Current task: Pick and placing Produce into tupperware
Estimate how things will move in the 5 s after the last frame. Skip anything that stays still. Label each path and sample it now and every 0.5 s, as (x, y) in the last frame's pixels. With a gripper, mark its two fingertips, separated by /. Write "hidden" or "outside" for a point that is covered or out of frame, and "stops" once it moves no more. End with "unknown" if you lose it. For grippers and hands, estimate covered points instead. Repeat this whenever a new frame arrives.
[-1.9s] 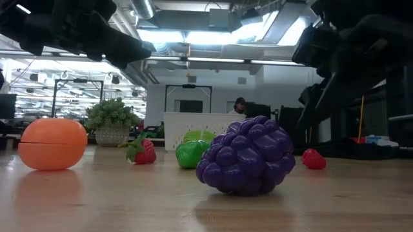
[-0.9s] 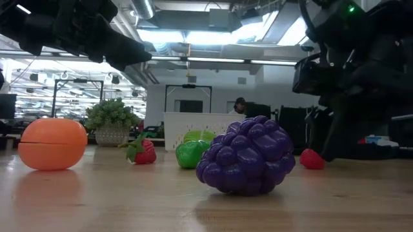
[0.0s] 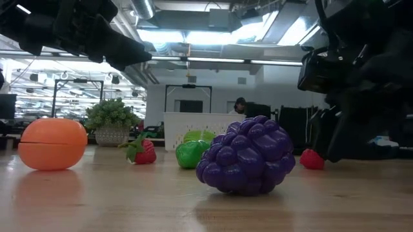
small red berry: (312, 159) (312, 159) (312, 159) (310, 159) (305, 148) (301, 131) (270, 68) (258, 53) (254, 61) (247, 72) (228, 77)
robot's right gripper: (335, 173)/(317, 175) (318, 180)/(304, 179) (318, 183)/(305, 180) (317, 184)/(307, 181) (313, 182)/(307, 180) (294, 136)/(290, 139) (261, 69)/(259, 74) (246, 49)/(246, 53) (246, 61)/(249, 64) (236, 72)/(239, 74) (217, 75)/(219, 77)

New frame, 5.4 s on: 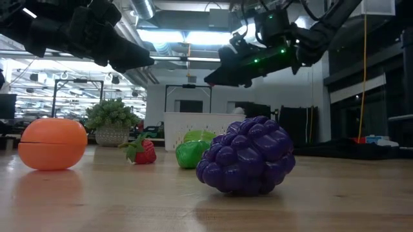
small red berry: (212, 81) (211, 89) (221, 92) (221, 97) (221, 101) hidden hidden hidden hidden hidden hidden
robot's right gripper: (205, 81)/(208, 82) (206, 90)/(208, 91) (217, 94)/(218, 95) (221, 87)/(221, 88) (216, 112)/(215, 113) (216, 127)/(215, 128) (215, 128)/(215, 129) (214, 127)/(214, 129) (217, 128)/(217, 131) (223, 80)/(222, 85) (261, 67)/(256, 75)

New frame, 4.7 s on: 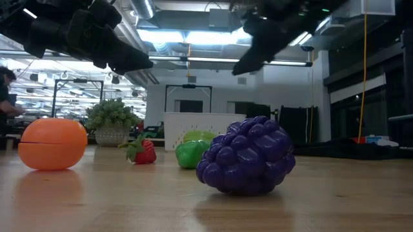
robot's right gripper: (235, 68)/(233, 74) (282, 55)/(270, 64) (338, 71)/(311, 83) (350, 70)/(320, 82) (369, 64)/(332, 79) outside/(356, 88) outside outside outside/(406, 150) outside outside

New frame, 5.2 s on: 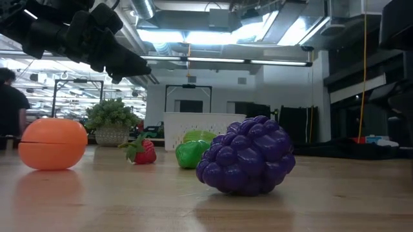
robot's right gripper: outside outside outside (396, 178)/(371, 174) (269, 74)/(265, 80) (246, 30)/(244, 36) (234, 38)/(234, 42) (229, 56)/(231, 58) (222, 70)/(222, 73) (229, 80)/(229, 82) (219, 89)/(218, 91)

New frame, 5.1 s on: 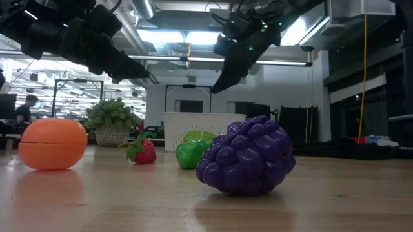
robot's left gripper: (149, 75)/(143, 70) (149, 76)/(143, 71) (149, 76)/(143, 71) (149, 76)/(143, 71) (149, 76)/(143, 71) (149, 75)/(143, 72) (150, 76)/(145, 74) (151, 73)/(146, 70) (148, 67)/(139, 62) (155, 55)/(144, 48) (117, 79)/(96, 71)
robot's right gripper: (214, 89)/(214, 91) (215, 95)/(214, 96) (211, 123)/(210, 124) (214, 127)/(213, 128) (210, 129)/(209, 131) (209, 110)/(208, 114) (218, 89)/(217, 96) (253, 62)/(248, 69) (297, 56)/(285, 64) (301, 57)/(288, 65) (302, 58)/(289, 66)

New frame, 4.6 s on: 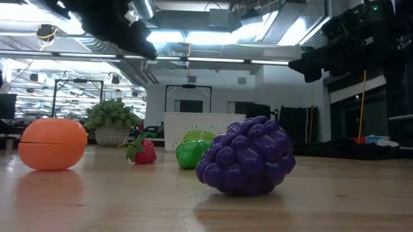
robot's left gripper: (154, 59)/(141, 52) (111, 80)/(89, 72) (87, 95)/(62, 86) (90, 99)/(65, 93) (101, 100)/(61, 91) (91, 112)/(44, 104) (81, 139)/(35, 136) (76, 158)/(29, 166) (78, 157)/(35, 164) (86, 165)/(49, 176) (85, 166)/(55, 175)

